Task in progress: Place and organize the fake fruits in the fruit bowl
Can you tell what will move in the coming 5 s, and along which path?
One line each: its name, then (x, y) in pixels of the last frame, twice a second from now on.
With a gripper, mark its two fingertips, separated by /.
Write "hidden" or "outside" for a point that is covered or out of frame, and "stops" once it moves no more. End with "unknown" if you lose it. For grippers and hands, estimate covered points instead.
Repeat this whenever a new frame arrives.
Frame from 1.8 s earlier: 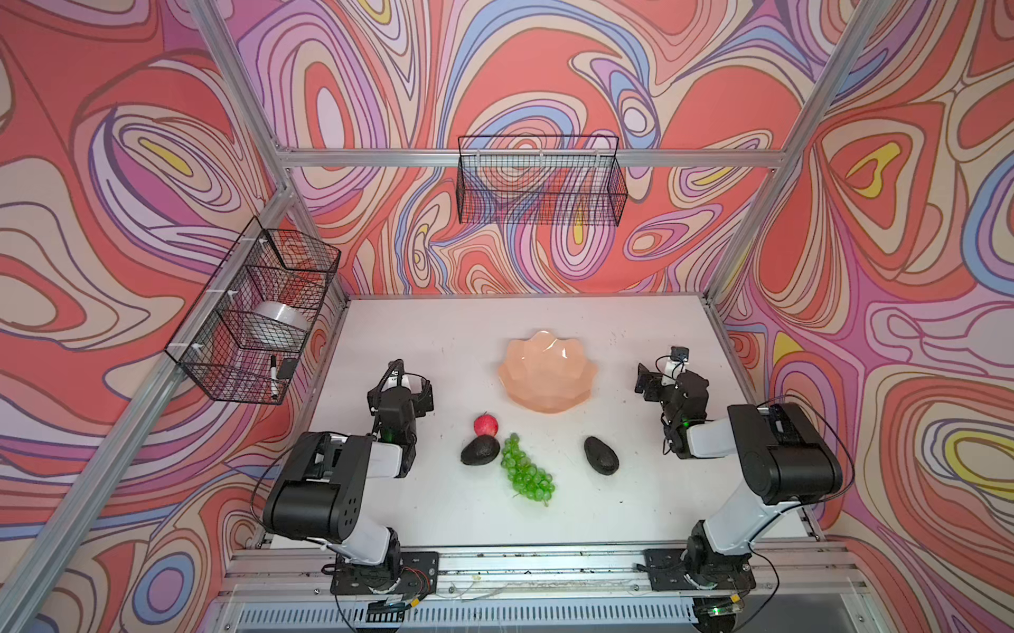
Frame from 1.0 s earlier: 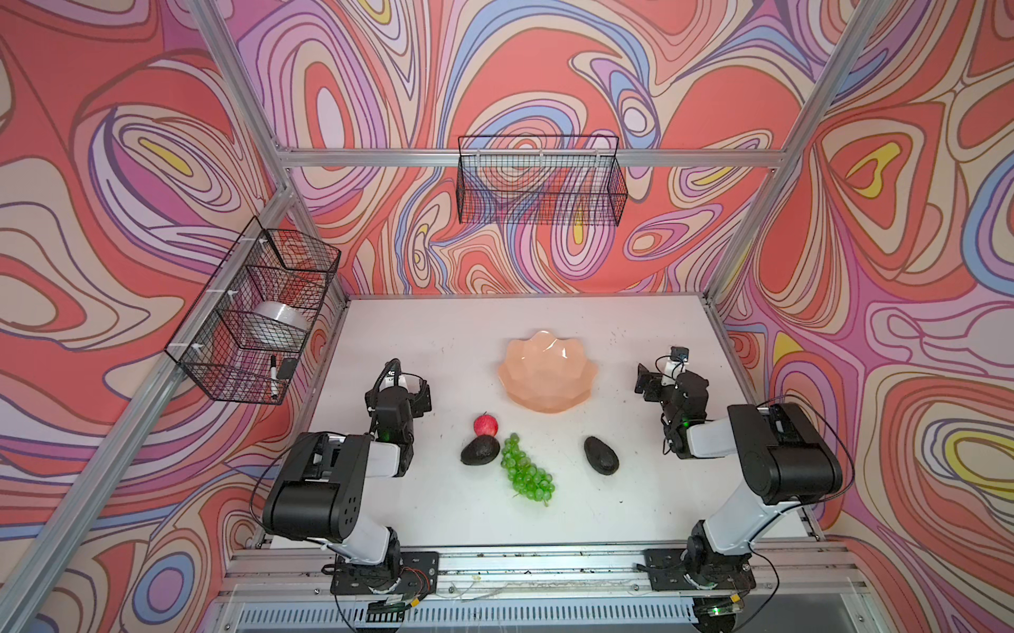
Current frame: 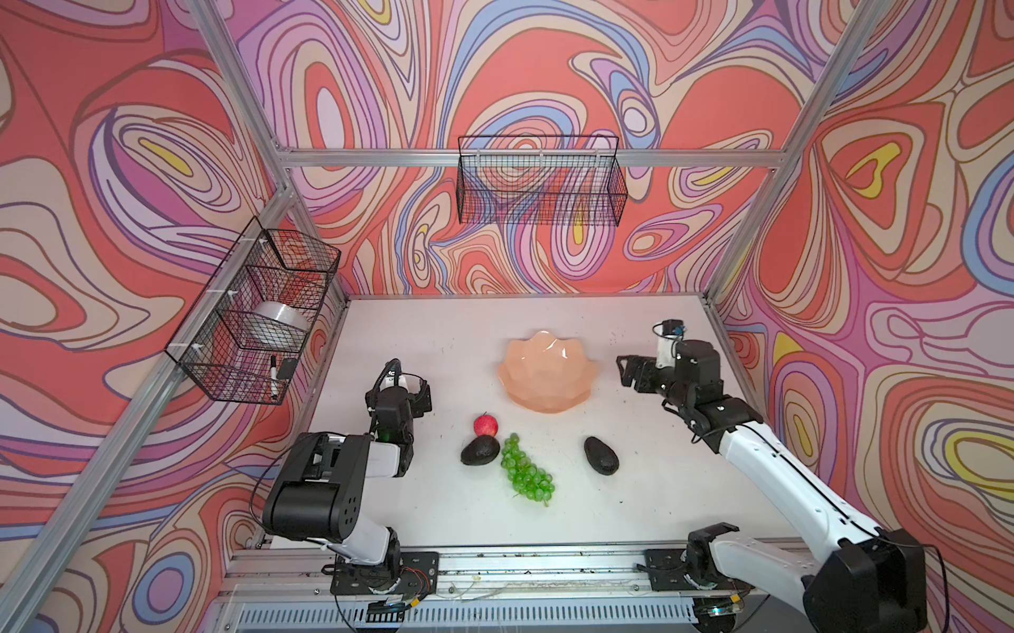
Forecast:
dark avocado: (600, 456) (600, 456) (600, 456) (566, 408) (539, 370) (539, 369) (539, 369) hidden (539, 369) stops
right gripper: (619, 366)/(659, 361) (603, 421)/(630, 406) (589, 467)/(607, 446) (557, 419)/(571, 399) (531, 381)/(543, 361) (531, 379)/(545, 361) (528, 381)/(546, 359) (516, 394)/(529, 369) (498, 439)/(491, 413) (487, 471)/(470, 444) (481, 473)/(465, 447)

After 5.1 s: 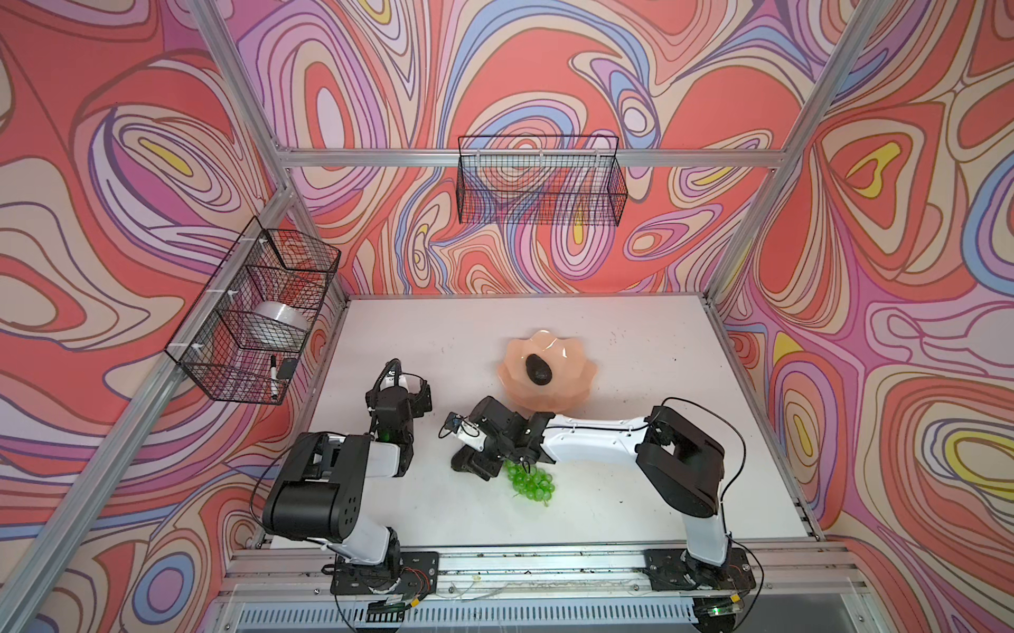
dark avocado: (471, 459) (467, 457) (524, 399) (558, 365) stops
right gripper: (479, 473)/(464, 448) (475, 472)/(463, 446) (525, 412)/(524, 388) (554, 377)/(561, 354) (553, 375)/(562, 352) (553, 372)/(561, 346) (538, 389)/(544, 359) (500, 434)/(501, 403) (482, 448)/(483, 419) (483, 442)/(483, 419) (542, 356)/(548, 335)

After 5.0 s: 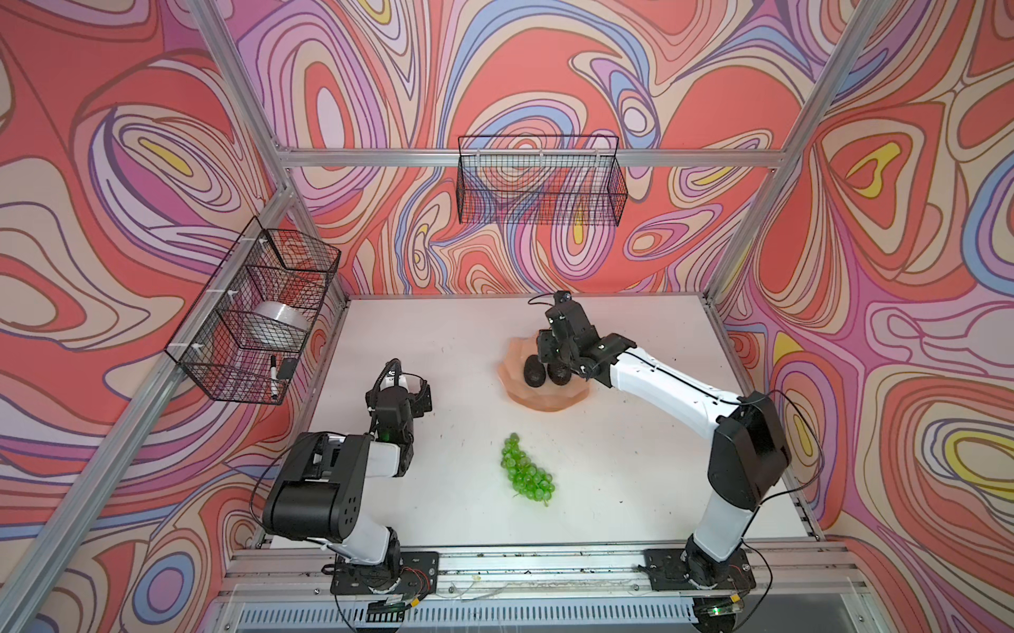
green grape bunch: (528, 472) (528, 472) (528, 472) (528, 472) (528, 472) (528, 472) (526, 473) (521, 470) (518, 469) (518, 470) (521, 447)
right gripper: (542, 356)/(548, 335) (539, 354)/(550, 339) (539, 354)/(550, 339) (536, 357)/(551, 339) (537, 384)/(539, 356) (526, 483)/(534, 456) (512, 492)/(523, 465) (517, 474)/(524, 452) (516, 468)/(522, 447) (505, 479)/(517, 454) (514, 455)/(522, 433)

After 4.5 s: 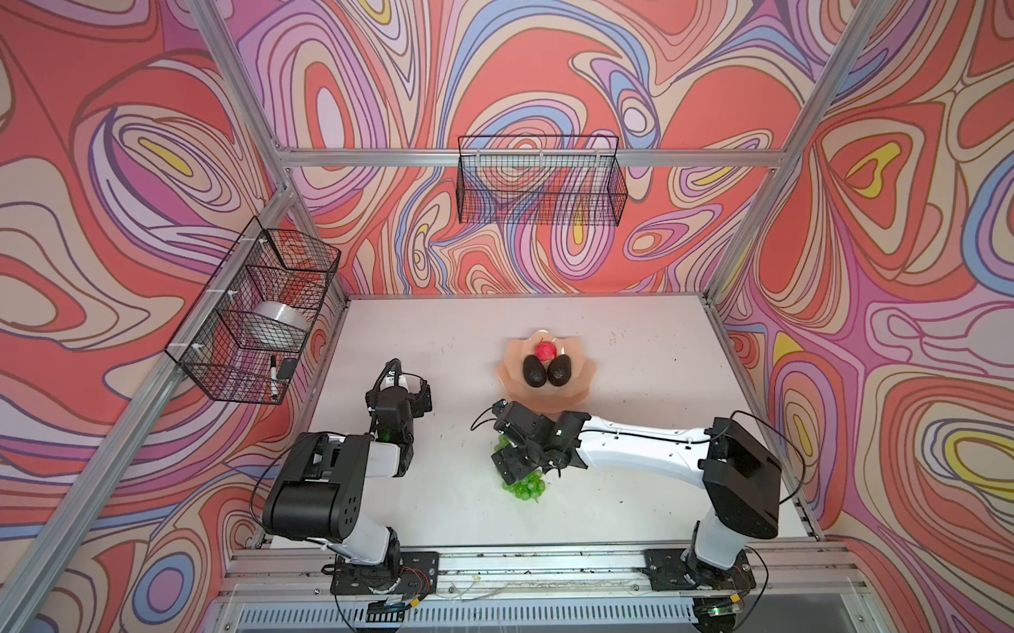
green grape bunch: (518, 470) (521, 447) (524, 424) (528, 400) (538, 375) (539, 384) (536, 386) (535, 386) stops
right gripper: (505, 479)/(517, 454) (514, 455)/(522, 433) (523, 431)/(527, 411) (532, 407)/(532, 389) (540, 378)/(542, 362) (544, 386)/(545, 370) (540, 392)/(539, 371) (537, 385)/(536, 365) (538, 380)/(538, 362) (535, 374)/(537, 360) (531, 368)/(536, 357)

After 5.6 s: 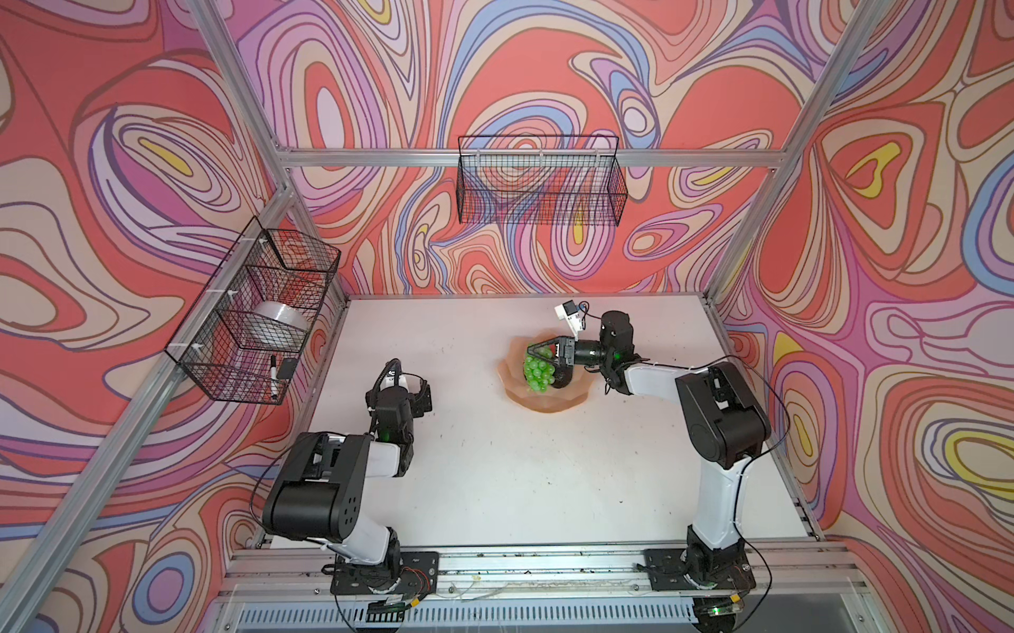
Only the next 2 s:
right gripper: (528, 353)/(534, 347) (532, 350)/(539, 339) (553, 323)/(562, 313) (631, 368)/(662, 362) (646, 377)/(689, 380)

